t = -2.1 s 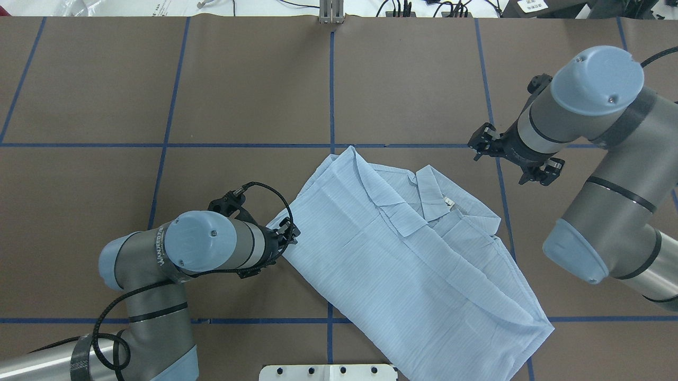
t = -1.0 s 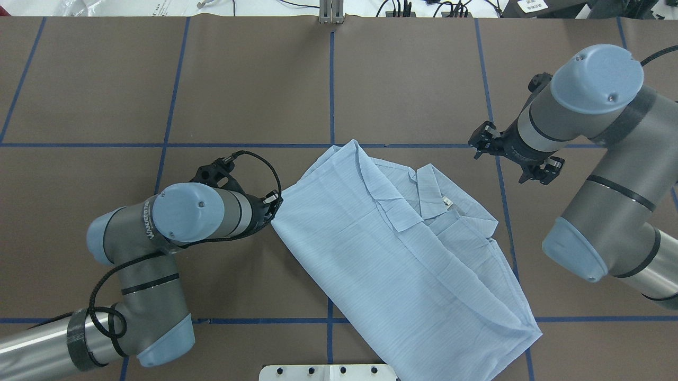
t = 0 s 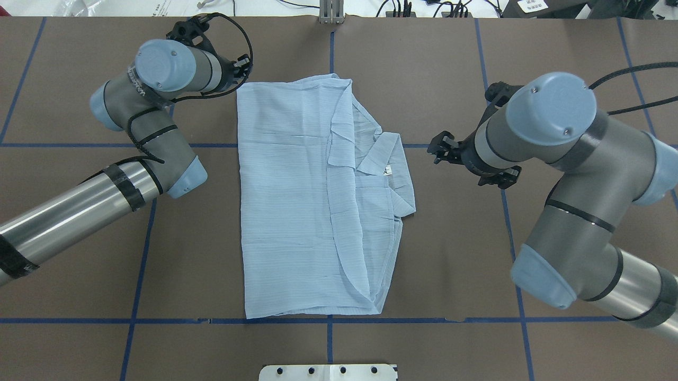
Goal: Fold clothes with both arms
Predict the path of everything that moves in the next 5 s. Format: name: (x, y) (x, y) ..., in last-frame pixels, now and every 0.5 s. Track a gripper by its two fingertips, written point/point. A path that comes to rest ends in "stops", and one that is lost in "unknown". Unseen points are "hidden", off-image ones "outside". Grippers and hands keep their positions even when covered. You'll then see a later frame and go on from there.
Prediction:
robot's left gripper: (240, 79)/(243, 77) (221, 92)/(247, 77) (194, 110)/(221, 97) (188, 113)/(215, 101) (186, 115)/(213, 102) (184, 116)/(211, 103) (187, 113)/(214, 100) (188, 111)/(215, 98) stops
robot's right gripper: (437, 162)/(478, 181) (381, 211)/(423, 223) (348, 249)/(390, 242) (341, 265)/(378, 247) (346, 277)/(380, 255) (365, 272)/(398, 249) (407, 269)/(440, 245) (415, 268)/(450, 246) (377, 274)/(419, 279) (363, 283)/(393, 312) (367, 284)/(387, 315)

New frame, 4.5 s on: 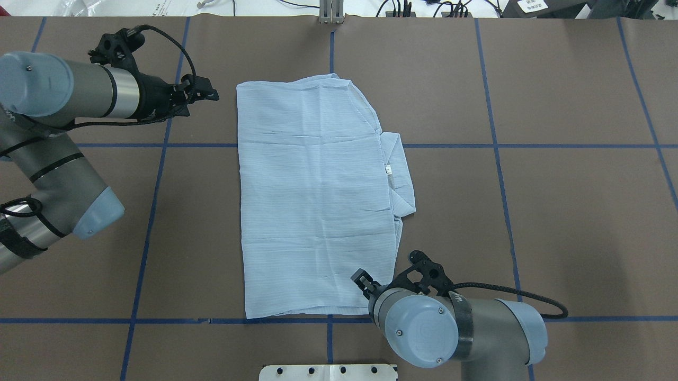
robot's left gripper: (189, 111)/(216, 96) (190, 110)/(218, 95) (189, 109)/(217, 94) (189, 109)/(216, 94) (188, 108)/(216, 93) (185, 109)/(212, 94) (186, 111)/(212, 95) (221, 159)/(246, 136) (241, 272)/(262, 244) (243, 322)/(262, 295) (245, 326)/(261, 303)
robot's right gripper: (364, 284)/(392, 312) (367, 284)/(387, 315) (368, 284)/(387, 315) (368, 287)/(387, 317) (369, 290)/(385, 315) (372, 297)/(378, 307) (374, 300)/(374, 300) (377, 302)/(377, 302) (380, 308)/(380, 308) stops

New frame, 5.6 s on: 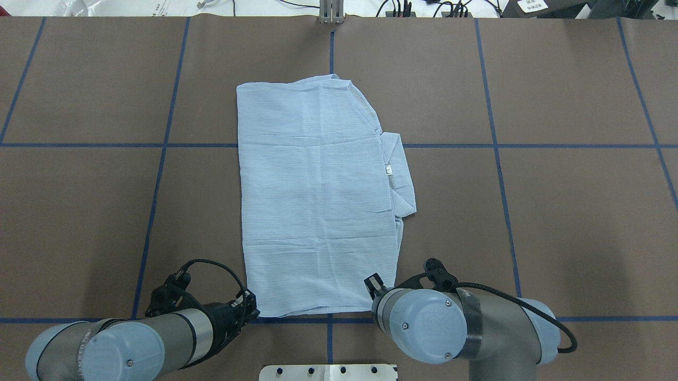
light blue shirt: (318, 197) (323, 202) (322, 189) (320, 174) (318, 162) (314, 153) (314, 148) stops
robot's left gripper: (256, 311)/(256, 310) (263, 307)/(263, 307) (255, 270)/(256, 270) (249, 198)/(249, 198) (241, 144)/(241, 143) (234, 105)/(234, 104) (231, 95)/(231, 95) (225, 99)/(237, 86) (212, 92)/(232, 77) (183, 107)/(216, 97) (82, 99)/(117, 108)
robot's right gripper: (380, 305)/(380, 305) (392, 299)/(393, 300) (395, 253)/(395, 254) (370, 178)/(370, 178) (350, 126)/(351, 126) (339, 94)/(339, 94) (339, 87)/(340, 87) (338, 78)/(339, 80) (339, 40)/(361, 64) (409, 44)/(441, 62) (529, 48)/(569, 54)

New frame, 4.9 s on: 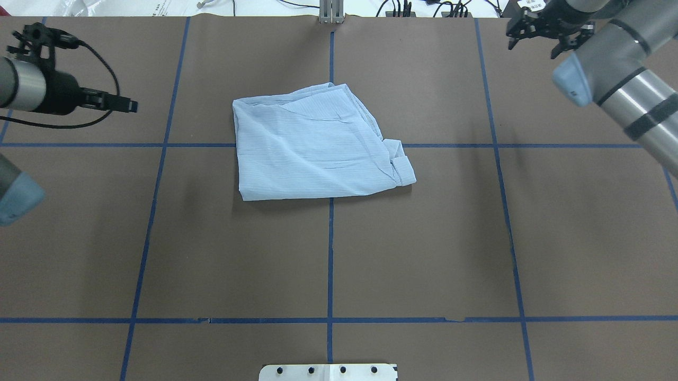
robot's left gripper: (99, 101)/(134, 108) outside/(20, 126) outside outside outside outside outside outside outside outside outside
robot's right gripper: (514, 48)/(553, 56) (633, 63)/outside outside outside outside outside outside outside outside outside outside

